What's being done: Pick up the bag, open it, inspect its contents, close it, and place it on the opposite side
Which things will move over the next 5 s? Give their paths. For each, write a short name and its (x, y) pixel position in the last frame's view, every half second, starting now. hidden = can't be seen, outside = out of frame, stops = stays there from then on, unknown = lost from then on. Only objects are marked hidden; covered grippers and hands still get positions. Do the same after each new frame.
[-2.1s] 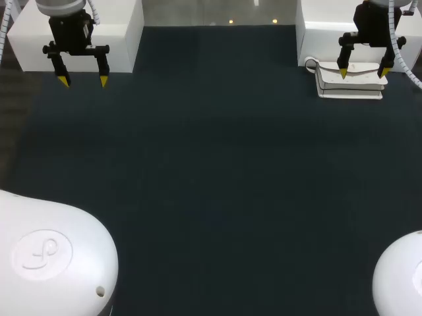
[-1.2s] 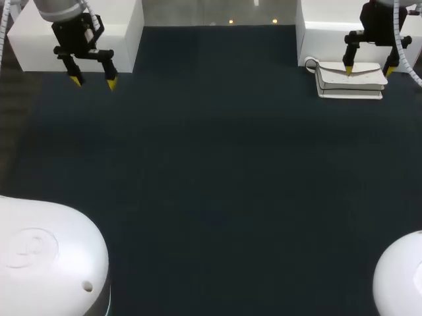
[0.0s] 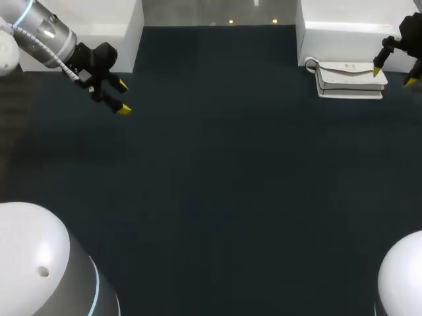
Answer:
robot's left gripper: (124, 98) (134, 99) (138, 98) stops
robot's right gripper: (392, 77) (395, 78) (400, 77) (399, 78) (392, 74) (386, 74) (380, 72) (374, 69) (384, 68) (391, 73) (387, 78)

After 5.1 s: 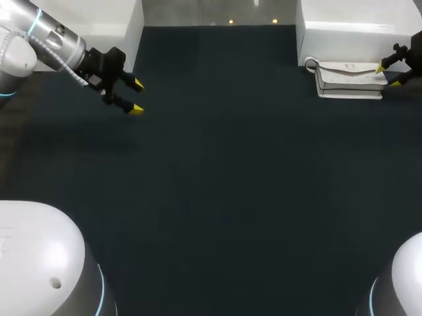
white handbag: (350, 81) (350, 81) (346, 82) (339, 84) (325, 92) (324, 92) (311, 102) (299, 108) (288, 113) (278, 117) (275, 118)
robot's right gripper: (386, 77) (383, 78) (381, 77) (371, 80) (357, 84) (357, 84) (344, 92) (327, 102) (317, 109) (311, 114) (305, 117)

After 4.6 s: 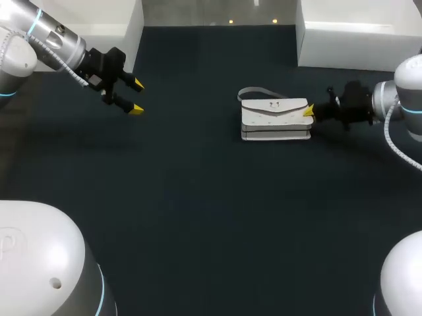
white handbag: (276, 118) (274, 119) (273, 119) (272, 120) (261, 117) (256, 117) (236, 115) (222, 115) (215, 115) (208, 115) (209, 116)
robot's right gripper: (309, 115) (305, 117) (306, 115) (304, 117) (293, 113) (288, 113) (267, 111) (249, 111) (239, 109) (240, 110) (251, 96)

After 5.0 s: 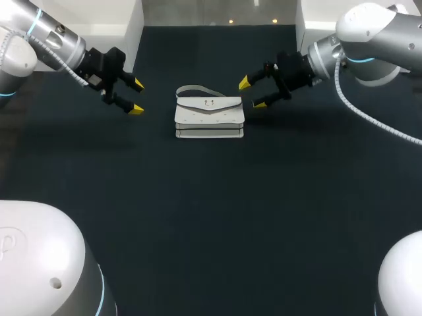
robot's left gripper: (138, 97) (138, 97) (138, 97) (148, 90) (156, 93) (157, 94) (163, 95) (170, 89) (176, 93) (179, 95) (179, 96)
robot's right gripper: (251, 96) (245, 85) (239, 89) (235, 89) (233, 103) (233, 104) (229, 112) (232, 119) stops

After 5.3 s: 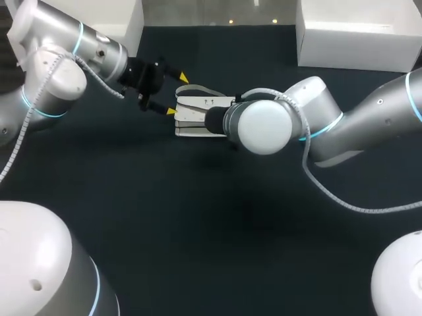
robot's left gripper: (179, 94) (187, 97) (187, 97) (187, 98) (190, 93) (189, 88) (189, 95) (192, 100) (194, 101) (196, 101) (196, 94)

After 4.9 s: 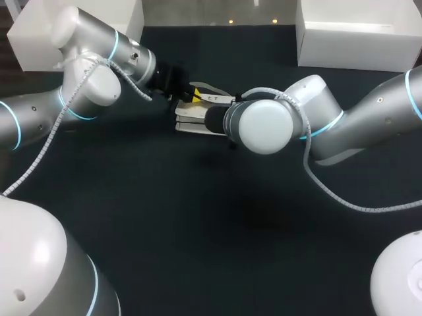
white handbag: (210, 113) (207, 110) (208, 111) (208, 113) (208, 113) (208, 111) (208, 108) (205, 101) (202, 94) stops
robot's left gripper: (197, 96) (194, 87) (189, 83) (193, 89) (197, 89) (197, 88) (196, 84) (196, 72) (190, 61) stops
robot's right gripper: (231, 118) (229, 116) (231, 119) (231, 119) (231, 119) (231, 119) (231, 119) (235, 109) (234, 83) (230, 70) (230, 66)

